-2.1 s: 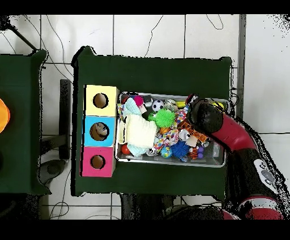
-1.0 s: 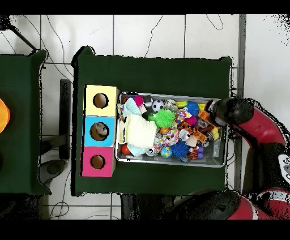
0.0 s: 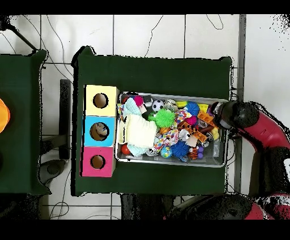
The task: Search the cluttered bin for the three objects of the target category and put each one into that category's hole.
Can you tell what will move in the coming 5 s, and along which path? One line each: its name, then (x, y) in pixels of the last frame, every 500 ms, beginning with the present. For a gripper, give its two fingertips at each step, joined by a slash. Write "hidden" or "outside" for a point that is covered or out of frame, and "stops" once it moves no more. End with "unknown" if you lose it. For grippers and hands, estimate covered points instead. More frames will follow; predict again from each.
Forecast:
long orange building block: (208, 119) (208, 119) (208, 119) (207, 121) (207, 121) hidden (206, 117) (205, 117) (205, 116) stops
gripper: (218, 112)/(218, 112) (218, 111)/(218, 111) (217, 111)/(217, 111) (213, 112)/(213, 112) (208, 115)/(208, 115) (204, 121)/(204, 121) (190, 144)/(190, 144) (188, 153)/(188, 153) (207, 133)/(207, 133) (212, 127)/(212, 127) (209, 126)/(209, 126)

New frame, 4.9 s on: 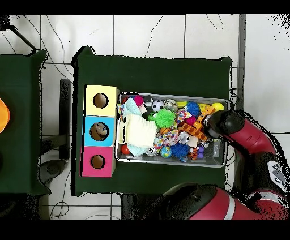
long orange building block: (204, 116) (198, 114) (190, 111) (194, 106) (195, 104) (198, 104) stops
blue spiky ball: (192, 109) (190, 107) (184, 106) (186, 109) hidden (193, 111) stops
magenta pom-pom: (191, 121) (188, 120) (182, 120) hidden hidden hidden (197, 119) stops
gripper: (210, 126)/(210, 126) (205, 119)/(205, 119) (197, 116)/(197, 116) (184, 115)/(184, 115) (181, 114)/(181, 114) (197, 112)/(197, 112) (216, 113)/(216, 113) (217, 113)/(217, 113) (218, 113)/(218, 113) (217, 106)/(217, 106) (210, 97)/(217, 103)

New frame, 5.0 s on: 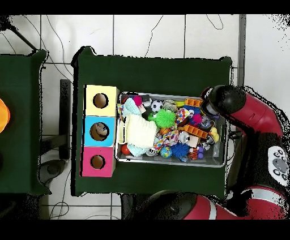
gripper: (210, 97)/(217, 103) (213, 98)/(220, 104) (218, 102)/(225, 108) (211, 109)/(218, 115) (205, 110)/(211, 116) (207, 105)/(213, 111) (208, 106)/(213, 112) (208, 105)/(213, 112) (214, 100)/(219, 107) (218, 97)/(223, 105) (215, 104)/(219, 111)

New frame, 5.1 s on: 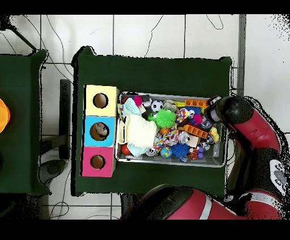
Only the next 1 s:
gripper: (214, 105)/(218, 112) (211, 109)/(216, 117) (209, 113)/(214, 121)

